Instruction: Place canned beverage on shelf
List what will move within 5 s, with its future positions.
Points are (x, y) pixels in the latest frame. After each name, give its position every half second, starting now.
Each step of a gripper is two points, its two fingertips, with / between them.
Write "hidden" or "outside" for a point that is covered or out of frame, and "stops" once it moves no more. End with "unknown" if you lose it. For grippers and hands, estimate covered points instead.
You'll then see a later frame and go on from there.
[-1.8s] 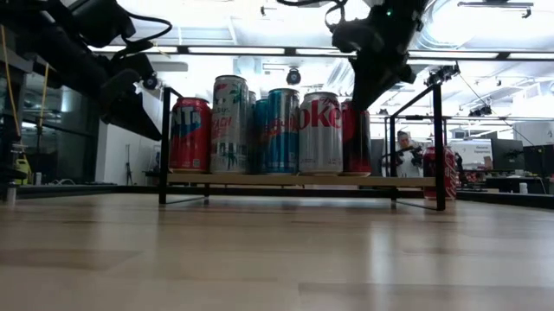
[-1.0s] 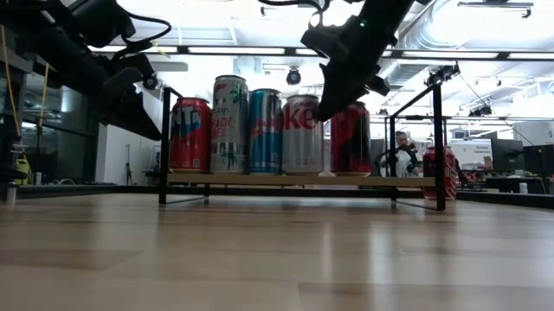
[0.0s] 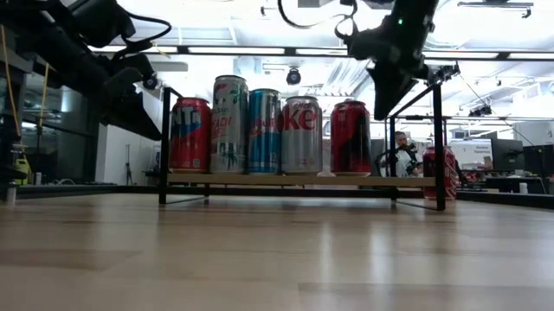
red and black soda can: (351, 138) (345, 140) (340, 141) stops
robot's left gripper: (160, 139)/(160, 139) (160, 139)/(160, 139) (160, 139)/(160, 139) (160, 139)/(160, 139) (151, 67)/(151, 67) outside outside outside outside outside outside
robot's right gripper: (377, 119)/(377, 119) (356, 120)/(356, 120) (341, 117)/(341, 117) (332, 113)/(332, 113) (368, 50)/(368, 50) outside outside outside outside outside outside

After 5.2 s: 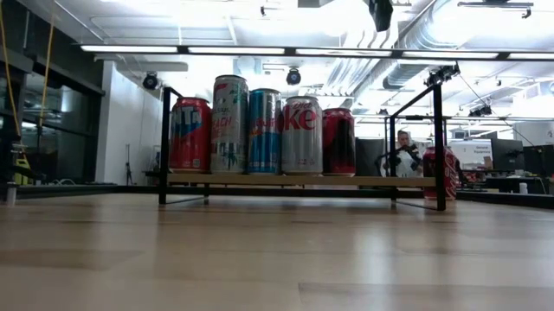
silver Diet Coke can: hidden hidden hidden hidden hidden (14, 86) (121, 19) (271, 34) (295, 81) hidden hidden
robot's left gripper: outside outside outside outside outside (15, 79)/outside outside (261, 2)/outside (294, 85)/(302, 84) (297, 106)/(304, 103) (297, 127)/(304, 124)

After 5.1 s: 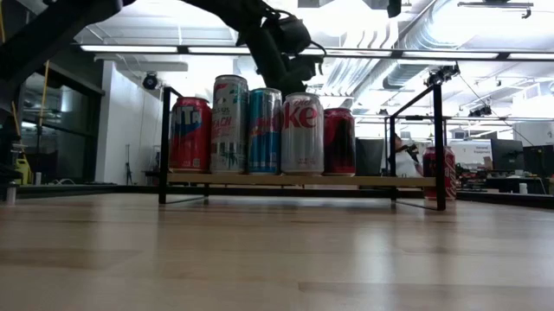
robot's left gripper: (297, 127)/(304, 124) (294, 128)/(301, 125) (297, 128)/(305, 123) (296, 126)/(305, 122) (303, 96)/(311, 91) (283, 23)/(290, 1) outside outside outside outside outside

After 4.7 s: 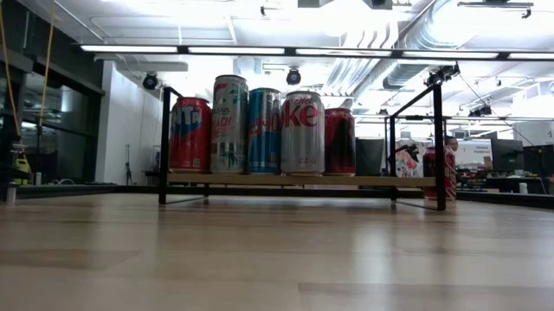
red and black soda can: hidden hidden hidden hidden hidden hidden hidden hidden (385, 20) (375, 74) (390, 117)
robot's right gripper: outside outside outside outside outside outside outside outside outside (365, 76)/(389, 85) (392, 114)/(414, 116)

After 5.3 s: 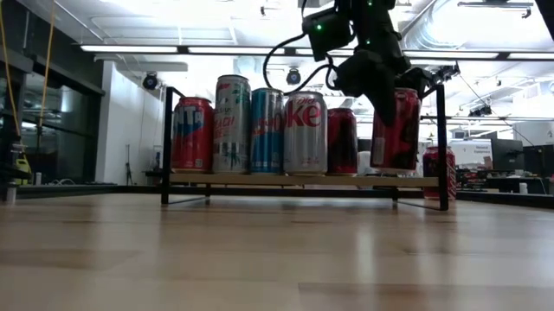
red and black soda can: (396, 130) (387, 132) (379, 134) (375, 136) stops
robot's right gripper: (392, 126)/(415, 126) (377, 129)/(401, 131) (371, 131)/(391, 134) (366, 131)/(387, 134) (365, 131)/(386, 135) (362, 130)/(388, 135) (370, 129)/(391, 135) (376, 119)/(385, 125) (389, 105)/(386, 113) stops

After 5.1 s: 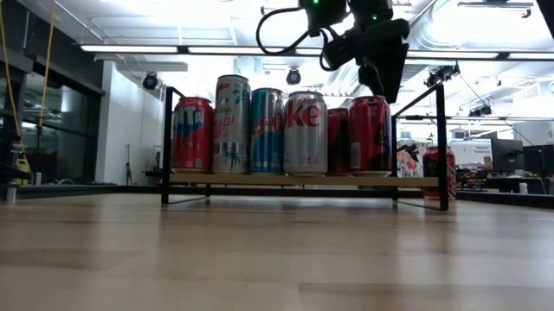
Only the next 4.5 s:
red and black soda can: (370, 136) (369, 136) (366, 136) (365, 136) (360, 136) (352, 136) (347, 136) (343, 136) stops
robot's right gripper: (392, 104)/(386, 113) (391, 106)/(388, 110) (389, 108)/(389, 108) (401, 114)/(401, 114) (399, 111)/(399, 111) (379, 114)/(379, 114) (370, 115)/(370, 115) (366, 115)/(366, 115) (386, 80)/(386, 80) (383, 48)/(383, 48)

